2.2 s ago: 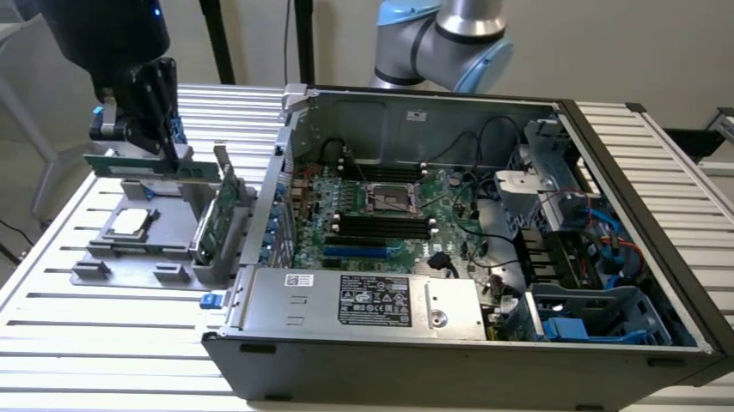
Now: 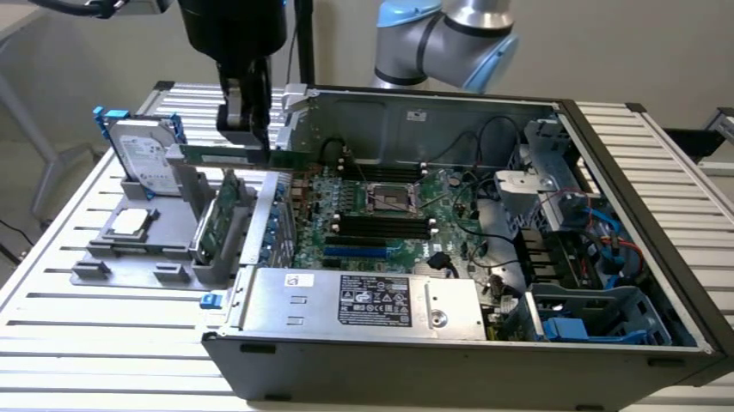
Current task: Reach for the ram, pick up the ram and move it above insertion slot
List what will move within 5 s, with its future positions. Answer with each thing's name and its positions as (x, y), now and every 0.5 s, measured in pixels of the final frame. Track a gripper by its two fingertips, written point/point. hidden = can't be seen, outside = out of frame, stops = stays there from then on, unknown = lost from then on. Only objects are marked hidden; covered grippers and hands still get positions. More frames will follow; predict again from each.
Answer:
green RAM stick: (244, 158) (265, 156) (286, 154) (307, 153) (328, 151) (339, 146) (351, 140) (362, 135) (374, 129) (382, 126) (389, 125)
gripper: (266, 158)/(266, 161) (288, 157)/(288, 160) (310, 157)/(310, 159) (331, 156)/(331, 158) (347, 152)/(347, 154) (358, 146)/(358, 148) (369, 140)/(369, 142) (379, 133)/(379, 135) (389, 129)/(390, 131) (399, 126)/(400, 128) (404, 125)/(404, 127)

